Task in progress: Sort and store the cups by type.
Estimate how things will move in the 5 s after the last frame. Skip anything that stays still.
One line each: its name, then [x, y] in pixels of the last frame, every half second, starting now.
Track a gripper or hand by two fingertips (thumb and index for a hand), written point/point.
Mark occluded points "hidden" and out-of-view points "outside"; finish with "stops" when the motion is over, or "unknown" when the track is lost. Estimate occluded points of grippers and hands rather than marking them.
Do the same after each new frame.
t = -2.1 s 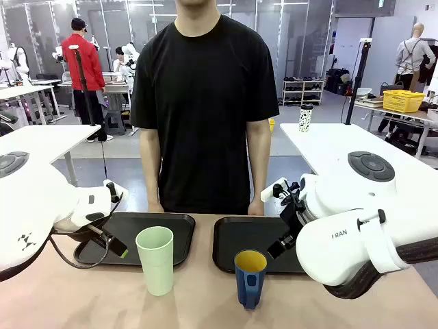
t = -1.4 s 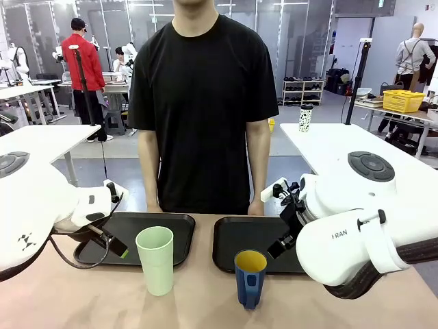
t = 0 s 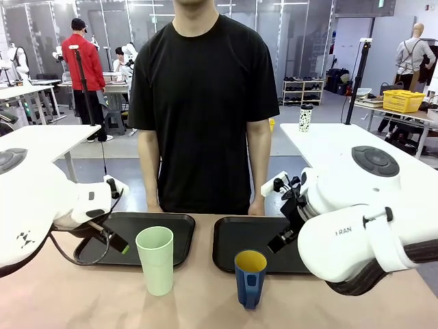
hand on the left: [163, 219]/[159, 229] [163, 219]/[159, 229] [164, 219]/[160, 229] [164, 219]/[160, 228] [164, 219]/[160, 228] [165, 218]/[161, 228] [165, 217]/[161, 227] [171, 187]/[161, 199] [173, 166]/[157, 189] [176, 175]/[162, 202] [180, 176]/[163, 201]
hand on the right: [249, 219]/[253, 229] [249, 219]/[253, 229] [249, 219]/[253, 229] [248, 218]/[252, 228] [247, 217]/[251, 227] [246, 217]/[250, 226] [246, 217]/[250, 226] [245, 216]/[250, 224] [244, 213]/[249, 218] [244, 212]/[249, 216] [245, 215]/[250, 221]
robot's left gripper: [125, 250]/[103, 234] [122, 213]/[98, 196] [119, 206]/[95, 186] [118, 206]/[93, 187] [100, 219]/[76, 207] [106, 218]/[83, 209] stops
robot's right gripper: [296, 231]/[272, 248] [309, 199]/[282, 217] [316, 192]/[288, 212] [316, 193]/[288, 213] [334, 212]/[307, 224] [338, 218]/[311, 225] stops

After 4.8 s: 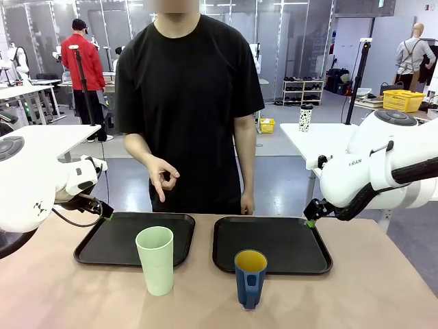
hand on the left: [179, 176]/[163, 202] [183, 176]/[164, 201] [183, 177]/[163, 200] [183, 176]/[162, 198] [184, 175]/[164, 197] [185, 174]/[166, 197] stops
hand on the right: [242, 213]/[248, 218] [250, 217]/[254, 225] stops
robot's left gripper: [110, 217]/[86, 209] [112, 218]/[89, 209] [97, 233]/[85, 213] [66, 264]/[74, 237] [64, 271]/[76, 243] [63, 270]/[76, 243] [77, 281]/[90, 252] [98, 266]/[104, 239] [103, 283]/[114, 254] [103, 274]/[117, 248] [108, 274]/[120, 249]

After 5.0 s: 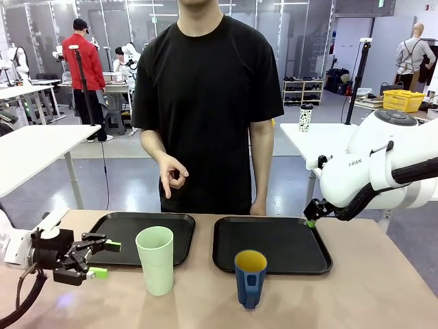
light green cup: [156, 260] [156, 260] [156, 260] [156, 260] [156, 260] [156, 260] [156, 260] [158, 260] [159, 259] [159, 258] [142, 246]
hand on the left: [188, 175]/[168, 198] [189, 176]/[170, 199] [190, 176]/[171, 199] [192, 175]/[174, 198] [193, 175]/[174, 198] [193, 175]/[174, 199] [192, 175]/[173, 199] [191, 175]/[172, 199] [190, 175]/[171, 198] [190, 175]/[170, 197] [181, 182]/[174, 197]
robot's left gripper: [108, 274]/[120, 249] [109, 275]/[121, 250] [122, 275]/[133, 251] [134, 275]/[143, 252] [141, 275]/[150, 253] [146, 277]/[156, 255] [154, 281]/[164, 258] [162, 280]/[172, 257] [168, 277]/[176, 261] [166, 277]/[175, 257] [147, 265]/[158, 244]

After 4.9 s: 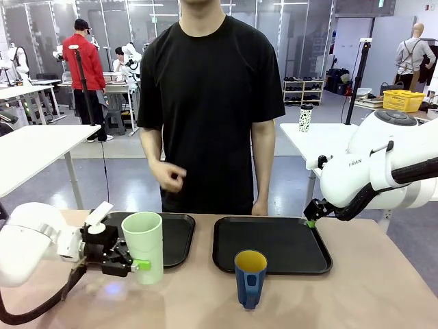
light green cup: [144, 247] [134, 241] [134, 243] [134, 243] [134, 243] [134, 243] [150, 232] [182, 216] [195, 209] [202, 207] [220, 205]
hand on the left: [185, 173]/[178, 190] [164, 217]/[160, 225] [164, 219]/[159, 228] [160, 218]/[157, 227] [157, 217]/[154, 226] [152, 213]/[149, 223] [152, 215]/[149, 224] [159, 217]/[155, 227] [163, 219]/[159, 228] stops
hand on the right: [252, 220]/[256, 229] [250, 220]/[255, 229] [250, 219]/[254, 228] [239, 200]/[249, 216] [229, 182]/[244, 204] [220, 180]/[237, 202] [221, 184]/[235, 206] [227, 184]/[241, 208] stops
robot's left gripper: [151, 266]/[162, 246] [142, 263]/[153, 241] [142, 264]/[153, 242] [142, 264]/[153, 242] [142, 264]/[153, 242] [142, 264]/[153, 242] [161, 249]/[170, 229] [197, 227]/[203, 210] [204, 227]/[210, 210] [210, 226]/[215, 209] [231, 220]/[235, 203]

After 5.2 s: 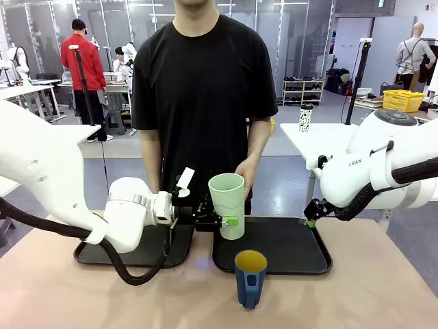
light green cup: [229, 205] [235, 212] [240, 221] [241, 223] [243, 225] [244, 228] [244, 228] [244, 228] [242, 229] [237, 231] [235, 231]
hand on the right: [230, 184]/[242, 208] [230, 184]/[242, 208] [231, 184]/[243, 209] [231, 185]/[243, 209] [231, 185]/[243, 209] [231, 185]/[243, 209] [231, 190]/[236, 197] [249, 214]/[257, 219] stops
robot's left gripper: [239, 222]/[241, 205] [246, 228]/[247, 212] [250, 236]/[251, 221] [252, 240]/[252, 225] [252, 241]/[253, 226] [252, 242]/[253, 228] [251, 245]/[252, 228] [251, 247]/[252, 230] [242, 253]/[244, 235] [229, 248]/[231, 229] [208, 247]/[211, 228]

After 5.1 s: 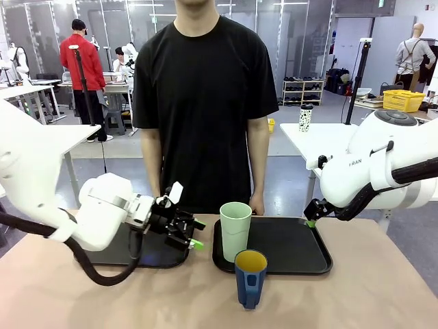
hand on the left: [165, 218]/[161, 228] [165, 218]/[161, 228] [165, 218]/[161, 228] [166, 218]/[162, 228] [165, 218]/[161, 228] [162, 217]/[159, 227] [156, 216]/[152, 225] [152, 215]/[148, 224] [155, 216]/[152, 226] [160, 218]/[157, 227] [163, 218]/[159, 228]
hand on the right: [250, 212]/[257, 219] [250, 212]/[257, 219] [250, 212]/[257, 219] [250, 212]/[257, 219] [239, 170]/[246, 179] [230, 149]/[238, 172] [229, 163]/[240, 196] [226, 171]/[240, 208] [226, 175]/[239, 213] [228, 176]/[240, 215] [230, 177]/[242, 217]
robot's left gripper: [202, 247]/[204, 228] [160, 254]/[165, 231] [131, 262]/[138, 239] stops
robot's right gripper: [338, 218]/[311, 224] [338, 218]/[311, 224] [338, 218]/[311, 224] [338, 218]/[311, 224] [338, 218]/[311, 224] [338, 218]/[311, 224] [338, 218]/[311, 224] [338, 218]/[311, 224] [338, 218]/[311, 224] [342, 209]/[316, 220] [355, 214]/[345, 238]

